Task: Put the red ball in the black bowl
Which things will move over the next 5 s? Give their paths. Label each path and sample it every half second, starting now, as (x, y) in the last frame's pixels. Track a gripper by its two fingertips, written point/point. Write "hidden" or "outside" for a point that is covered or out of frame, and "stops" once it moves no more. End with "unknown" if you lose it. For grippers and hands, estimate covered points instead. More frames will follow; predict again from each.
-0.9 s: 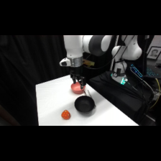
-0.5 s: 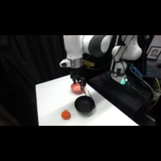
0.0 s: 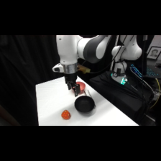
red spotted plush ball: (66, 115) (66, 115) (66, 115) (66, 115) (66, 115) (65, 115) (63, 110) (66, 104) (72, 98) (78, 96) (82, 99)
black robot gripper: (76, 96)/(69, 90) (70, 105)/(65, 98) (67, 113)/(64, 107) (67, 117)/(64, 112) (66, 118)/(65, 114) (65, 117)/(64, 115) (63, 112)/(63, 110) (66, 106)/(66, 104) (72, 99)/(71, 98) (78, 97)/(77, 95) (83, 99)/(82, 98)

